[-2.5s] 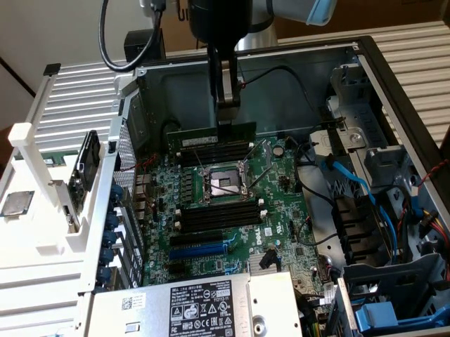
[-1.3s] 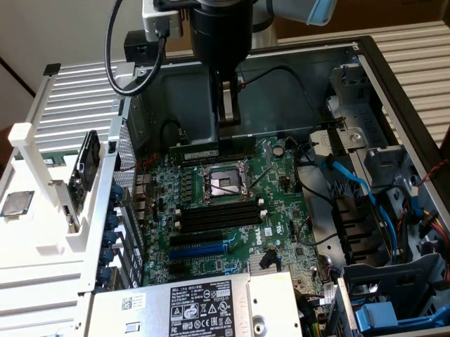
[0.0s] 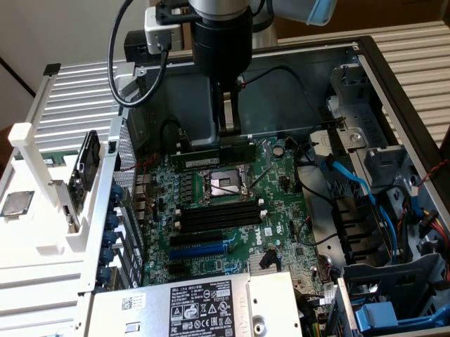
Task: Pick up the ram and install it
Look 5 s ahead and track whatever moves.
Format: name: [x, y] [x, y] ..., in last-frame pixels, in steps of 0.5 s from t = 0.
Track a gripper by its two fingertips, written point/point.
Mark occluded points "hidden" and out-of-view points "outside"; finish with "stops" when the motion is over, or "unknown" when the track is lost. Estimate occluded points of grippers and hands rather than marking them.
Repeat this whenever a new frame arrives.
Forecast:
green RAM stick: [214, 157] [215, 160] [216, 164] [217, 168] [218, 173] [218, 176] [218, 178] [219, 181] [219, 185] [219, 189] [220, 192]
black robot gripper: [226, 157]/[226, 152] [228, 159]/[227, 155] [229, 163]/[229, 158] [230, 167]/[229, 163] [231, 172]/[230, 168] [231, 175]/[230, 171] [231, 178]/[230, 173] [231, 181]/[230, 176] [231, 185]/[231, 180] [231, 188]/[231, 184] [232, 192]/[231, 187]

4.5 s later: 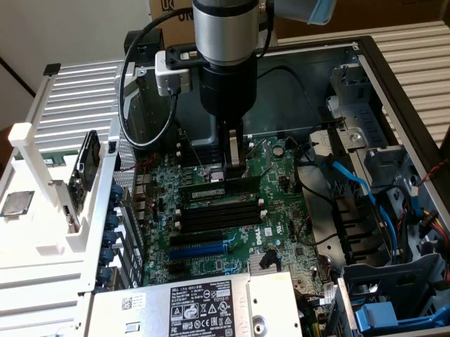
green RAM stick: [219, 189] [220, 192] [220, 195] [220, 197] [220, 198] [220, 199] [220, 200] [220, 201] [220, 201] [220, 204] [220, 206]
black robot gripper: [231, 188]/[231, 184] [232, 192]/[231, 187] [232, 195]/[231, 190] [233, 197]/[232, 192] [233, 198]/[232, 194] [232, 199]/[232, 195] [232, 200]/[231, 196] [232, 201]/[231, 197] [231, 201]/[231, 197] [231, 204]/[231, 200] [231, 206]/[231, 201]

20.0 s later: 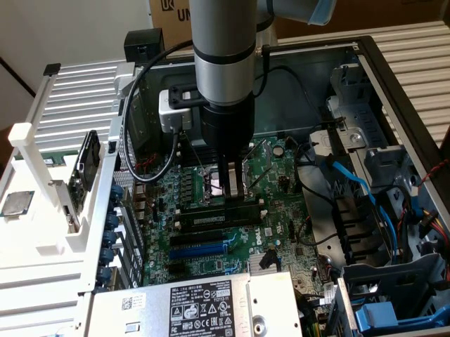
black robot gripper: [232, 218]/[231, 207] [230, 217]/[229, 206] [228, 214]/[227, 205] [227, 210]/[226, 202] [227, 208]/[226, 202] [227, 207]/[226, 203] [227, 207]/[226, 203] [227, 207]/[226, 203] [226, 207]/[225, 203] stops

